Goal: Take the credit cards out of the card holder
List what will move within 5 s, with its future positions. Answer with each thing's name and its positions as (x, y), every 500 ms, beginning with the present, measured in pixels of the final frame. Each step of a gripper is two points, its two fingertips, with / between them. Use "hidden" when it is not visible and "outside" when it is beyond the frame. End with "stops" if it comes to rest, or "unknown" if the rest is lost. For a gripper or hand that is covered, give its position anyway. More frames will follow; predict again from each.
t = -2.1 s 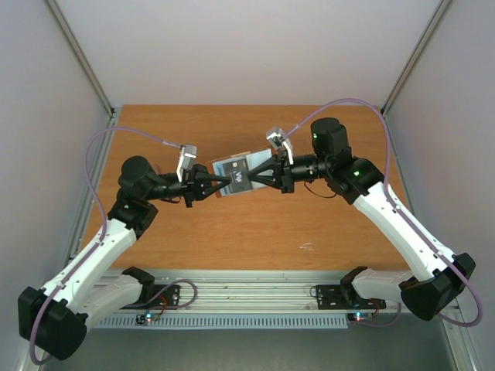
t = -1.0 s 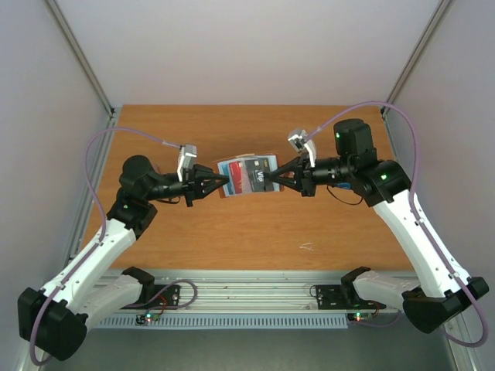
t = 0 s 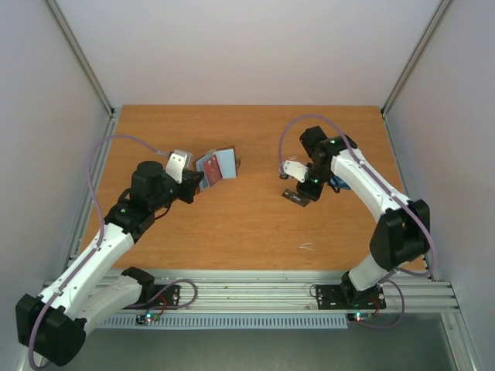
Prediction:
brown card holder with clear sleeves: (216, 168) (214, 168) (214, 168) (217, 169) (226, 165) (232, 164) stops
black VIP card: (295, 198) (295, 190) (297, 188) (296, 200) stops
red VIP card: (211, 171) (210, 171) (210, 171) (213, 172) (223, 167) (230, 168) (233, 171) (234, 172) (246, 167) (255, 167) (240, 168)
robot's left gripper: (201, 173)/(202, 174) (200, 174)/(201, 174) (199, 174)/(199, 174) (200, 175)/(201, 175) (210, 168)/(211, 169) (216, 170)/(216, 171) stops
robot's right gripper: (300, 195)/(300, 195) (300, 186)/(300, 186) (300, 179)/(300, 177) (300, 164)/(299, 153) (263, 152)/(266, 135) (238, 174)/(238, 164) (248, 171)/(249, 162) (244, 175)/(244, 175) (259, 168)/(259, 168) (268, 169)/(268, 169) (251, 172)/(251, 172)

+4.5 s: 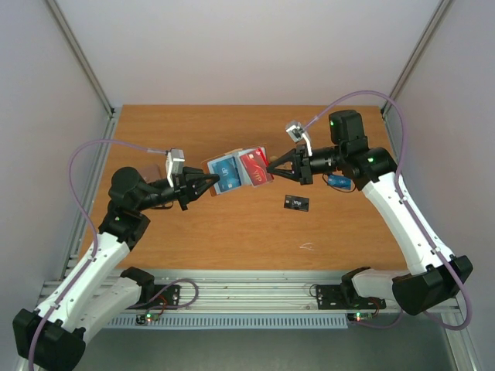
brown card holder with clear sleeves: (237, 169) (234, 166) (237, 165) (228, 165) (223, 175) (223, 175) (225, 175) (207, 163) (206, 163) (206, 163) (210, 164)
red VIP card: (256, 167) (238, 168) (237, 168) (234, 166) (228, 173) (230, 172) (248, 166) (299, 221) (295, 234) (293, 231) (292, 230)
blue VIP card: (227, 174) (225, 172) (226, 172) (224, 168) (212, 182) (210, 182) (210, 181) hidden hidden hidden (201, 172)
robot's left gripper: (218, 175)/(218, 176) (218, 172)/(218, 173) (220, 173)/(220, 174) (222, 175)/(223, 186) (219, 169)/(224, 183) (222, 178)/(222, 179) (221, 177)/(221, 178) (198, 166)/(200, 167) stops
robot's right gripper: (268, 169)/(268, 169) (250, 173)/(250, 173) (248, 172)/(248, 172) (244, 171)/(244, 171) (239, 178)/(239, 178) (238, 177)/(238, 177) (259, 169)/(259, 169) (305, 221)/(305, 221) (299, 231)/(299, 231) (299, 225)/(298, 222) (292, 199)/(293, 190)

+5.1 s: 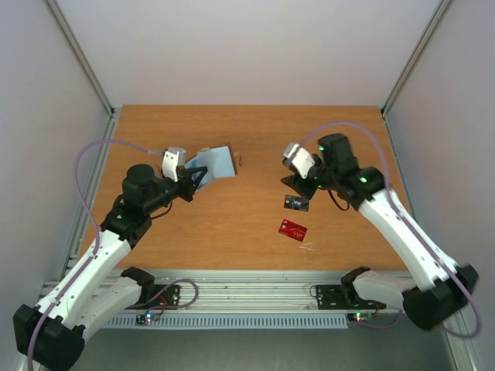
brown card holder with clear sleeves: (212, 165) (215, 166) (214, 166) (217, 168) (222, 172) (220, 173) (220, 167) (216, 166) (195, 177) (206, 172) (222, 162)
blue VIP card: (201, 172) (204, 174) (203, 174) (206, 175) (217, 175) (217, 175) (212, 170) (212, 167) hidden hidden (215, 169)
robot's left gripper: (205, 168)/(206, 168) (213, 168)/(213, 168) (212, 169)/(212, 169) (213, 171)/(214, 172) (217, 172)/(221, 180) (216, 172)/(219, 179) (215, 174)/(216, 177) (199, 171)/(200, 172) (171, 180)/(172, 181) (196, 181)/(197, 181) (213, 176)/(213, 177)
robot's right gripper: (283, 182)/(286, 169) (214, 162)/(224, 147) (203, 159)/(216, 147) (210, 152)/(210, 152) (220, 152)/(220, 152) (220, 154)/(220, 154) (225, 148)/(225, 148) (240, 158)/(248, 149) (217, 178)/(223, 168) (202, 177)/(206, 169) (231, 166)/(231, 159)

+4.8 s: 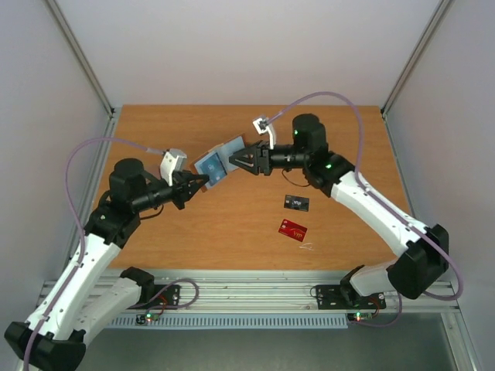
brown card holder with clear sleeves: (220, 162) (227, 162) (229, 162) (229, 162) (229, 164) (230, 167) (229, 170) (219, 163) (209, 163) (200, 167) (200, 168)
blue VIP card: (213, 169) (220, 170) (222, 171) (222, 170) (223, 172) (226, 175) (232, 174) (267, 161) (302, 172) (335, 192) (339, 188)
robot's left gripper: (207, 177)/(208, 177) (216, 176)/(216, 177) (217, 177)/(218, 178) (217, 178)/(217, 179) (217, 179)/(217, 180) (218, 179)/(219, 183) (218, 181)/(219, 182) (214, 174)/(215, 174) (194, 176)/(195, 176) (188, 177)/(189, 177) (188, 178)/(190, 178)
robot's right gripper: (229, 163)/(232, 154) (235, 174)/(235, 168) (235, 171)/(235, 167) (232, 171)/(232, 171) (233, 173)/(233, 173) (236, 176)/(236, 176) (241, 176)/(241, 176) (270, 163)/(270, 163) (320, 173)/(320, 173) (339, 189)/(339, 189) (344, 184)/(344, 184)

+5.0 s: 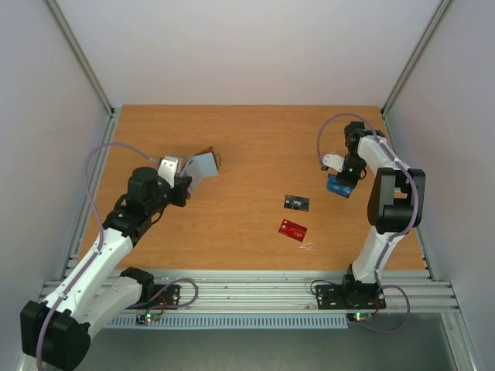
brown card holder with clear sleeves: (200, 169) (200, 169) (200, 169) (200, 169) (200, 169) (213, 169) (223, 169) (222, 169) (224, 170) (222, 169) (220, 167)
robot's left gripper: (189, 178)/(190, 178) (189, 178)/(190, 178) (189, 178)/(190, 178) (189, 178)/(190, 178) (189, 178)/(190, 178) (203, 177)/(203, 177) (213, 177)/(214, 178) (214, 179)/(215, 180) (215, 180)/(217, 185) (215, 185)/(216, 188) (215, 186)/(215, 186)
robot's right gripper: (344, 184)/(344, 184) (343, 179)/(343, 179) (341, 187)/(341, 187) (343, 183)/(343, 183) (348, 174)/(347, 166) (290, 138)/(300, 109) (234, 195)/(239, 160) (228, 183)/(232, 171) (230, 179)/(230, 179) (235, 180)/(235, 180) (231, 185)/(231, 182)

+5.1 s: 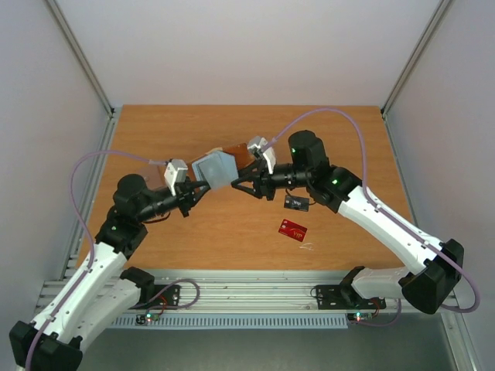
brown card holder with clear sleeves: (220, 167) (197, 191) (211, 169) (219, 163) (223, 166) (227, 173) (234, 176) (233, 176) (232, 176) (216, 170) (198, 163)
black VIP card: hidden hidden (203, 166) (209, 168) (214, 173) (220, 178) (230, 179) (233, 179) (237, 177) (265, 190) (298, 206)
robot's left gripper: (212, 181)/(212, 181) (176, 191)/(176, 192) (196, 179)/(197, 180) (214, 180)/(214, 180) (216, 183)/(216, 184) (215, 183)/(217, 189) (214, 181)/(216, 189) (216, 184)/(216, 185) (216, 185)/(216, 185) (193, 174)/(194, 174) (187, 175)/(188, 175)
robot's right gripper: (233, 185)/(235, 175) (242, 181)/(247, 172) (212, 178)/(214, 173) (224, 168)/(226, 165) (222, 171)/(222, 171) (230, 180)/(230, 180) (240, 179)/(240, 179) (236, 179)/(236, 179) (244, 178)/(244, 178) (280, 168)/(280, 168) (299, 206)/(299, 206)

